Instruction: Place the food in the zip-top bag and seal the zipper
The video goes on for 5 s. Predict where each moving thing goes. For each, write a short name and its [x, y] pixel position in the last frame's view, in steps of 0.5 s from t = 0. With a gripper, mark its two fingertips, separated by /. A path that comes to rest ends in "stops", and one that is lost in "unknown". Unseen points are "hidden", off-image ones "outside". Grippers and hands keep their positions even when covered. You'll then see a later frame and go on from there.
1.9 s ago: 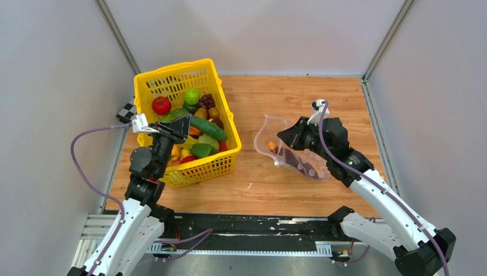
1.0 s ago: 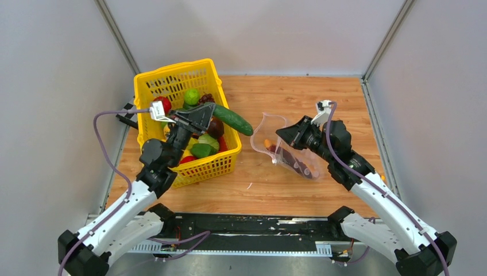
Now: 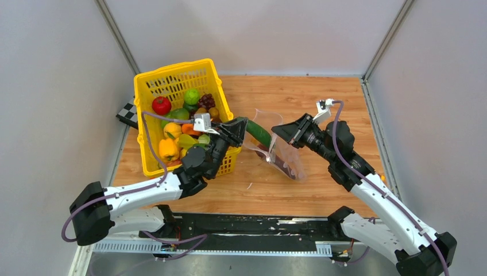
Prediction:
clear zip-top bag: [277, 146] [279, 144] [280, 145] [282, 146] [287, 148] stops
green cucumber: [259, 133] [264, 140] [278, 149] [293, 158] [300, 159] stops
green bell pepper: hidden hidden hidden hidden [202, 150] [202, 150] [202, 150] [202, 150] [202, 143] [204, 130] [214, 122]
purple eggplant: [279, 162] [280, 163] [282, 164] [284, 164] [293, 166] stops
small orange food piece: [256, 142] [256, 141] [259, 141] [265, 140] [271, 143] stops
robot's left gripper: [241, 117]/[246, 117] [247, 116]/[253, 116] [249, 117]/[262, 119] [228, 111]/[249, 113] [194, 122]/[216, 123] [190, 132]/[211, 135] [195, 144]/[214, 150] [193, 148]/[211, 155] [191, 138]/[209, 144] [188, 133]/[208, 136] [201, 118]/[217, 121]
robot's right gripper: [273, 128]/[273, 128] [274, 128]/[274, 128] [277, 126]/[277, 127] [282, 127]/[282, 127] stops

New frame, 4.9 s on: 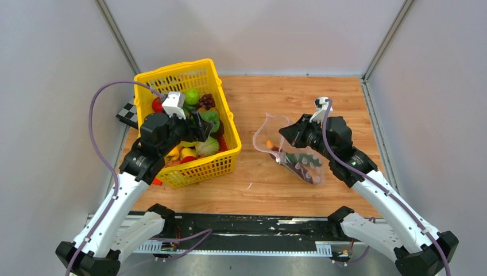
clear zip-top bag: [287, 149] [287, 149] [286, 149] [285, 148] [283, 149] [284, 154] [286, 154] [284, 151] [281, 148] [287, 142] [295, 141]
green cucumber: [301, 159] [301, 159] [299, 158] [295, 158] [291, 161] [288, 167] [289, 168] [289, 167] [288, 166] [295, 164] [303, 162]
green bell pepper: [208, 121] [232, 125] [254, 132] [264, 136] [266, 134] [266, 135] [268, 135] [277, 143] [289, 155] [299, 153] [308, 151]
purple eggplant: [294, 167] [294, 167] [292, 166] [288, 165] [284, 168] [281, 174] [283, 175] [281, 171] [278, 165] [283, 160] [290, 159]
small orange food piece: [270, 145] [270, 145] [270, 145] hidden hidden hidden hidden hidden [264, 141] [272, 131] [281, 128]
robot's left gripper: [194, 121]/[212, 123] [220, 113]/[231, 118] [247, 123]/[258, 134] [257, 131]/[269, 144] [251, 126]/[267, 138] [259, 128]/[273, 144] [263, 127]/[277, 143] [260, 122]/[275, 141] [245, 119]/[264, 135] [226, 116]/[248, 127] [198, 118]/[222, 122]
robot's right gripper: [281, 130]/[281, 130] [280, 130]/[281, 130] [279, 131]/[280, 131] [280, 130]/[281, 130] [275, 132]/[275, 132] [271, 134]/[272, 134] [277, 133]/[277, 132] [277, 132]/[278, 132] [282, 129]/[282, 129] [298, 117]/[299, 117] [293, 119]/[294, 119]

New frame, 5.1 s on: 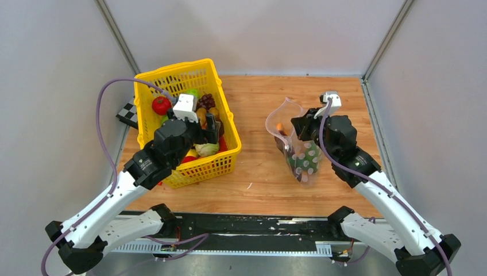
small orange food piece: [281, 128] [279, 132] [277, 136] [276, 138] stops
robot's left gripper: [195, 119]/[219, 122] [179, 121]/[203, 121] [177, 121]/[200, 120] [174, 131]/[195, 129] [182, 137]/[198, 136] [181, 139]/[199, 137] [182, 141]/[197, 140] [185, 140]/[193, 140] [189, 139]/[189, 139] [182, 141]/[192, 141] [180, 144]/[197, 144]
robot's right gripper: [293, 119]/[293, 119] [293, 122]/[294, 122] [292, 125]/[292, 125] [289, 127]/[290, 127] stops

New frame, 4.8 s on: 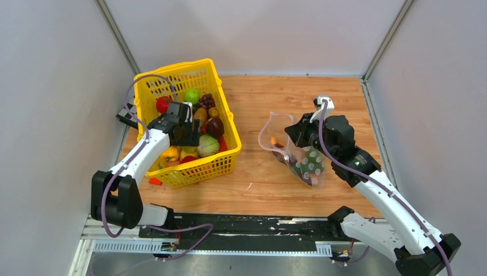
clear zip-top bag: [294, 149] [294, 149] [294, 149] [294, 149] [289, 151] [286, 152] [284, 151] [282, 151] [278, 150] stops
green cucumber: [307, 165] [307, 165] [307, 165] [307, 165] [303, 168] [299, 170] [296, 169] [292, 169] [285, 169] [282, 170] [281, 170]
green bell pepper: [313, 156] [313, 156] [313, 156] [313, 156] [310, 156] [307, 157] [303, 158] [299, 159] [291, 160] [288, 162] [288, 164]
yellow starfruit: [187, 145] [187, 144] [187, 144] [189, 139] [198, 128] [217, 122] [247, 127] [262, 133] [266, 135] [277, 145] [287, 153]
purple eggplant: [293, 165] [293, 165] [293, 165] [293, 165] [290, 167] [287, 167] [285, 167] [282, 167] [274, 166] stops
small orange food piece: [275, 141] [275, 141] [275, 141] [275, 141] [269, 145] [265, 147] [264, 146] [263, 146] hidden hidden [254, 143]
robot's left gripper: [180, 144]/[196, 144] [182, 144]/[195, 144] [184, 143]/[194, 143] [186, 139]/[194, 139] [188, 126]/[197, 126] [213, 123]/[220, 125] [243, 127]/[249, 131] [255, 134]/[262, 139] [262, 134]/[269, 139] [262, 130]/[273, 137] [233, 120]/[251, 130]
robot's right gripper: [286, 129]/[286, 129] [286, 129]/[286, 129] [286, 129]/[287, 129] [286, 129]/[286, 129] [276, 131]/[276, 131] stops

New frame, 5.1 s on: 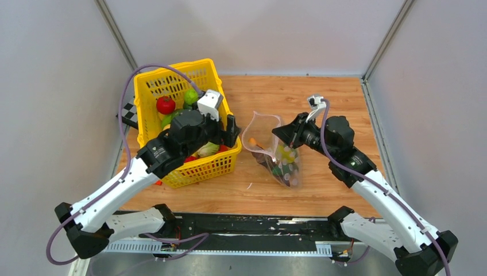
red apple: [188, 162] [188, 162] [188, 162] [188, 162] hidden hidden hidden hidden [195, 150] [209, 137] [230, 132]
small orange food piece: [253, 143] [253, 144] [250, 154] [250, 155] [250, 155] [250, 155] [250, 155] [250, 154] [253, 152] [255, 150] [256, 149]
robot's left gripper: [219, 120]/[241, 129] [192, 132]/[215, 137] [178, 145]/[202, 148] [182, 146]/[205, 149] [183, 157]/[204, 160] [179, 162]/[201, 166] [179, 163]/[197, 166] [181, 158]/[200, 161] [186, 147]/[204, 149] [203, 132]/[220, 133] [226, 128]/[239, 132]
robot's right gripper: [273, 130]/[273, 130] [273, 131]/[273, 131] [262, 139]/[262, 138] [262, 139]/[263, 139] [263, 139]/[263, 139] [263, 139]/[263, 139] [263, 139]/[263, 139] [264, 138]/[264, 138] [270, 134]/[270, 134] [276, 133]/[276, 133] [277, 132]/[277, 132]

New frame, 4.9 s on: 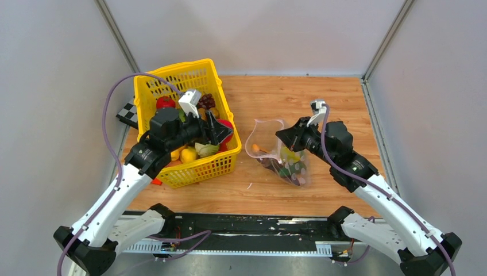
red apple: [224, 130] [249, 136] [264, 139] [268, 141] [273, 142] [281, 143] [282, 144] [280, 144] stops
robot's left gripper: [218, 127]/[232, 130] [252, 137]/[265, 144] [258, 134]/[272, 141] [263, 133]/[278, 141] [264, 133]/[281, 143] [260, 132]/[277, 144] [239, 124]/[259, 134] [201, 122]/[225, 126] [184, 130]/[206, 129] [192, 141]/[212, 138] [197, 143]/[213, 141]

